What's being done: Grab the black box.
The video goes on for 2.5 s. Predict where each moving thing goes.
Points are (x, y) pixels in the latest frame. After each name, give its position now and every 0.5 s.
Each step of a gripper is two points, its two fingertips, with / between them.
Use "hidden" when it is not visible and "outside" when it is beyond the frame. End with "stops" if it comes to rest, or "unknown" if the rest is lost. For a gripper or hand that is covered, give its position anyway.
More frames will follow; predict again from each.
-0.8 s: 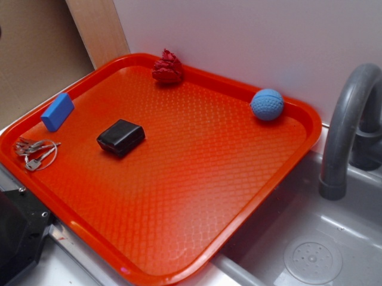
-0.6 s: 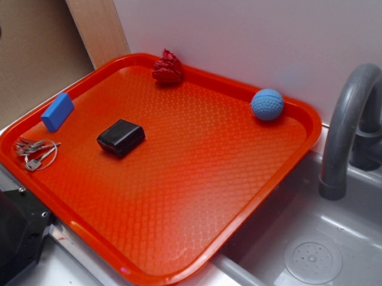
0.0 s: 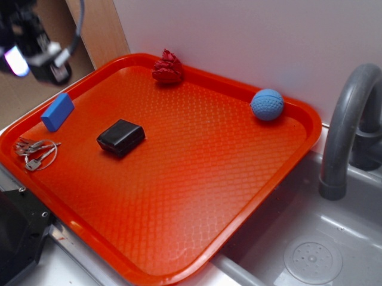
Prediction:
black box: (121, 138) (121, 138) (121, 138) (127, 130) (99, 74) (70, 1)
robot's right gripper: (25, 70)/(58, 77) (76, 125)/(107, 135) (102, 129)/(131, 145) (118, 130)/(145, 141) (93, 84)/(121, 91) outside

